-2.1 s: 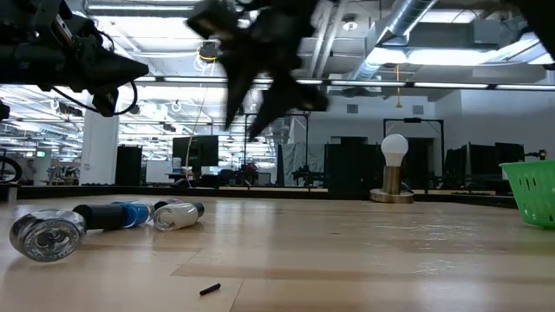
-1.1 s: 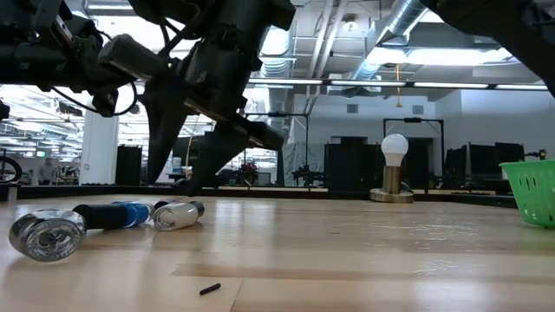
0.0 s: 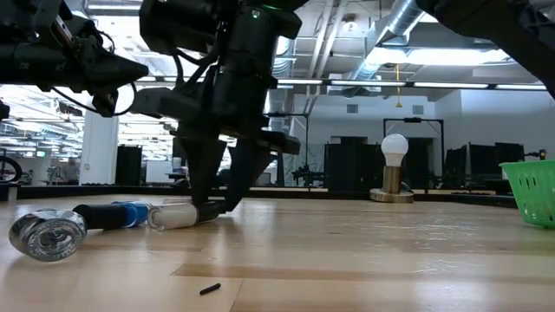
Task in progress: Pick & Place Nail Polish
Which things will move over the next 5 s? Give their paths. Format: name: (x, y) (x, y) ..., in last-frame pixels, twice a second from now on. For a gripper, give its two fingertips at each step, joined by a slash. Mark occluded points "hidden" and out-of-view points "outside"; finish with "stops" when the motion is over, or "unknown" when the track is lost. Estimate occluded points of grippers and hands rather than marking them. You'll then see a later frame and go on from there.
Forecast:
pink nail polish bottle: (191, 206) (189, 206) (187, 206) (180, 206) (173, 205) (175, 205) (191, 197) (220, 175) (320, 129) (415, 87) hidden
robot's right gripper: (201, 207)/(227, 209) (213, 211)/(229, 209) (224, 211)/(226, 210) (221, 184)/(222, 184) (150, 176)/(179, 183) (176, 225)/(194, 223) (194, 225)/(203, 223) (223, 185)/(231, 186) (289, 140)/(294, 142) (479, 81)/(478, 86) outside

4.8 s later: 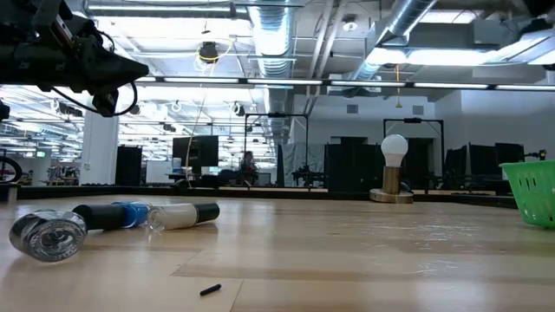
robot's right gripper: outside outside outside outside outside (314, 88)/(311, 106) (215, 160)/(201, 163) (209, 216)/(190, 210) (210, 223)/(205, 220) (199, 173)/(211, 178) (149, 166)/(187, 177)

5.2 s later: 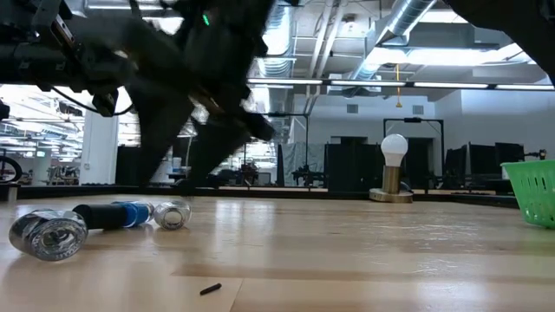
white nail polish bottle: (173, 215) (211, 214) (245, 207) (259, 170) (362, 78) (513, 79) hidden hidden hidden hidden hidden
robot's right gripper: (145, 187)/(183, 194) (197, 220)/(222, 218) (232, 229)/(237, 228) (244, 182)/(248, 182) (344, 95)/(346, 96) (534, 102)/(536, 103) outside outside (548, 114)/outside (278, 52)/(288, 75) (127, 68)/(138, 92)

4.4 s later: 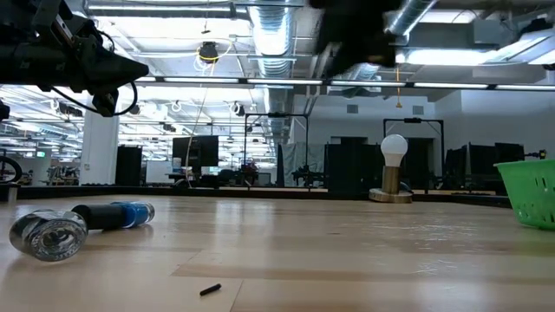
blue nail polish bottle: (114, 216) (114, 216) (114, 216) (114, 216) (114, 216) (114, 216) (119, 214) (125, 212) (182, 192) (255, 166) hidden
robot's right gripper: (322, 56)/(333, 76) (151, 64)/(163, 88) (89, 126)/(99, 139) (124, 185)/(123, 191) (136, 195)/(126, 197) (125, 192)/(112, 190) (135, 237)/(124, 231) (140, 237)/(137, 235) (195, 217)/(195, 218) (278, 153)/(274, 158) (350, 59)/(341, 71)

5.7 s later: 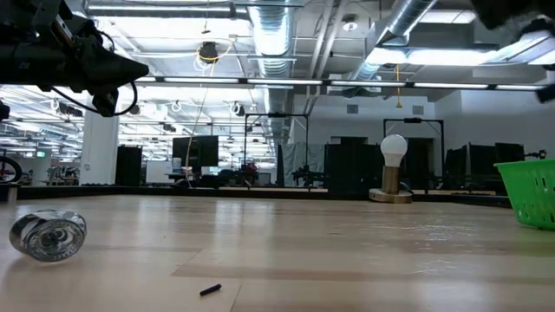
clear nail polish bottle: (48, 235) (48, 235) (48, 235) (48, 235) (48, 235) (48, 235) (48, 235) (48, 235) (48, 235) (48, 235) (113, 232)
robot's right gripper: outside outside outside outside (364, 69)/(372, 96) (189, 95)/(212, 117) (11, 138)/(73, 163) outside/(16, 138) outside/(1, 133) outside (11, 212)/(12, 212)

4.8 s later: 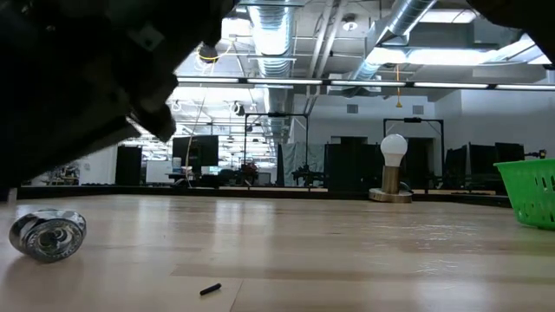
clear nail polish bottle: (48, 235) (211, 228) (284, 263) (288, 267) (288, 267) (288, 267) (289, 258) (282, 178) (435, 60) (526, 42) hidden
robot's right gripper: outside (120, 246)/(120, 246) (193, 220)/(193, 220) (239, 106)/(267, 131) (213, 154)/(280, 182) outside/(328, 291) (309, 299)/(317, 293) (305, 206)/(312, 206) (444, 85)/(442, 88) outside outside

